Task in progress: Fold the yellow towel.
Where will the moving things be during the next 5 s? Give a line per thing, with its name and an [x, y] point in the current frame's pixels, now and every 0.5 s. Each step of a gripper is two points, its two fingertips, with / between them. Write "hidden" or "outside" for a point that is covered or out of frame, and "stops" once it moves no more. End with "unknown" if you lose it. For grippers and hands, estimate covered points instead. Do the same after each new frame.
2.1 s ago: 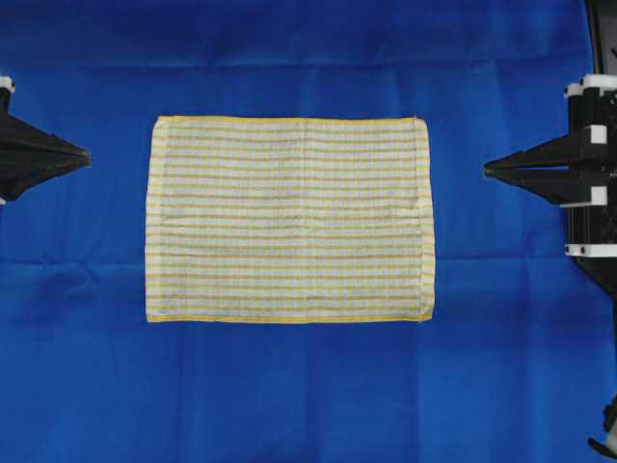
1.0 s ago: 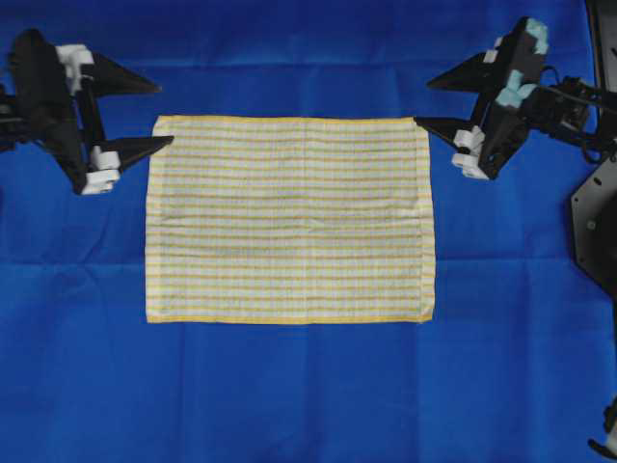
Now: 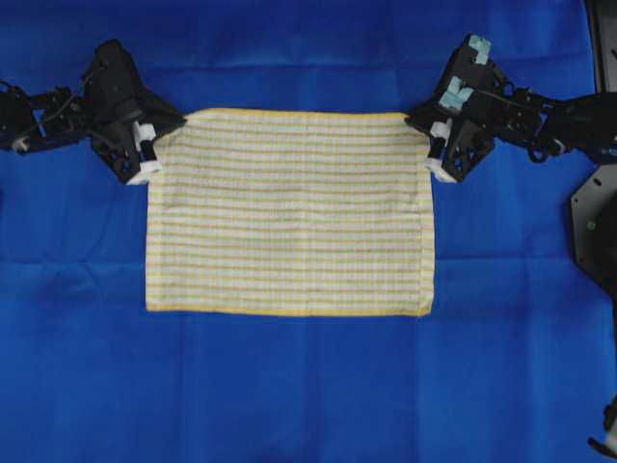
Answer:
yellow checked towel: [290, 212] [290, 207] [289, 209] [289, 232] [288, 253] [288, 255] [288, 256] [288, 256] [288, 256] [288, 254] [288, 239]
robot's left gripper: [174, 119]/[177, 124] [172, 115]/[174, 120] [172, 111]/[174, 116] [162, 188]/[162, 194] [163, 267]/[162, 273] [169, 261]/[166, 284] [171, 237]/[168, 280] [174, 188]/[176, 229] [166, 190]/[170, 229] [167, 210]/[167, 215] [163, 209]/[164, 214]
robot's right gripper: [410, 119]/[414, 113] [411, 111]/[415, 105] [415, 111]/[419, 104] [421, 188]/[423, 181] [421, 261]/[422, 254] [418, 279]/[418, 271] [412, 292]/[417, 239] [409, 228]/[425, 181] [404, 228]/[422, 184] [410, 219]/[412, 213] [409, 207]/[412, 200]

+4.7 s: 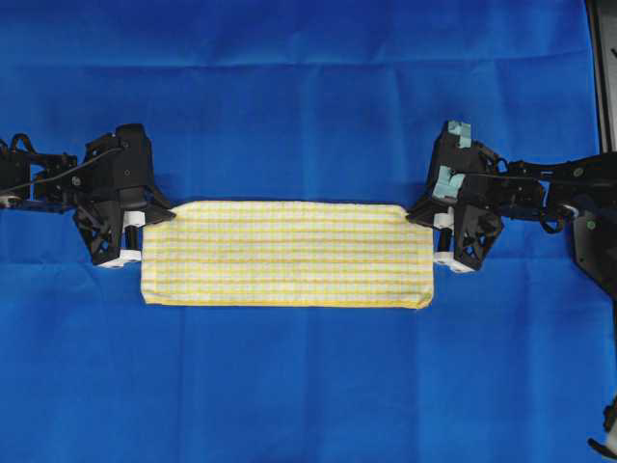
yellow checked towel: [287, 254] [288, 228] [288, 205] [284, 189] [287, 194] [319, 184] [334, 180] [370, 167] [357, 171] [330, 181] [309, 190]
robot's left gripper: [167, 210]/[167, 215] [165, 202]/[165, 208] [147, 190]/[147, 196] [157, 214]/[156, 220] [195, 281]/[193, 287] [293, 312]/[292, 319] [342, 316]/[341, 323] [390, 303]/[389, 309] [355, 298]/[353, 305] [300, 298]/[299, 304] [292, 304]/[291, 311]
robot's right gripper: [409, 218]/[412, 211] [415, 200]/[418, 193] [433, 192]/[434, 184] [416, 154]/[419, 147] [380, 75]/[384, 69] [356, 30]/[361, 24] [343, 24]/[348, 18] [377, 15]/[381, 9] [361, 21]/[365, 15] [288, 26]/[292, 20] [279, 46]/[282, 39]

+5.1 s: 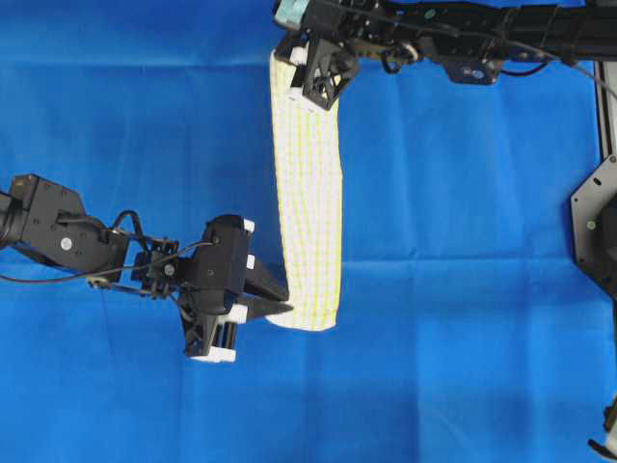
yellow checked towel: [308, 192] [291, 195] [287, 196] [287, 196] [287, 196] [287, 196] [287, 196] [286, 190] [286, 183] [287, 179] [287, 184]
robot's left gripper: [291, 304]/[290, 313] [233, 303]/[227, 336] [189, 274]/[183, 309] [182, 192]/[182, 226] [190, 166]/[192, 202] [236, 76]/[249, 122] [244, 47]/[262, 86] [254, 62]/[257, 69] [252, 62]/[255, 69] [248, 54]/[251, 61] [250, 63]/[253, 71]
robot's right gripper: [276, 49]/[280, 43] [273, 68]/[295, 28] [331, 96]/[351, 52] [372, 157]/[386, 108] [366, 155]/[381, 107] [329, 84]/[354, 44] [312, 85]/[338, 49] [318, 73]/[323, 66] [319, 69]/[324, 62] [322, 55]/[327, 48] [329, 66]/[334, 59]

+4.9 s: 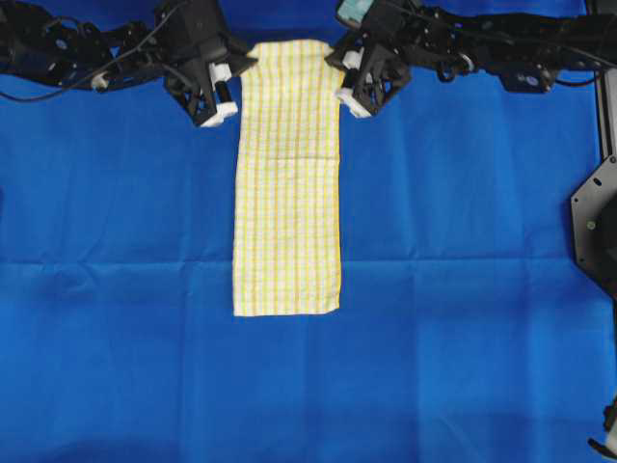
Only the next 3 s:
yellow checked towel: [287, 179] [287, 207] [287, 235] [287, 240] [286, 243] stops
robot's left gripper: [251, 56]/[254, 63] [244, 135]/[246, 143] [243, 240]/[243, 249] [242, 272]/[241, 281] [242, 277]/[241, 286] [234, 251]/[225, 311] [174, 237]/[163, 293]
robot's right gripper: [328, 57]/[333, 50] [331, 138]/[335, 129] [334, 226]/[336, 217] [332, 256]/[334, 246] [330, 271]/[332, 260] [334, 291]/[338, 239] [386, 273]/[385, 216]

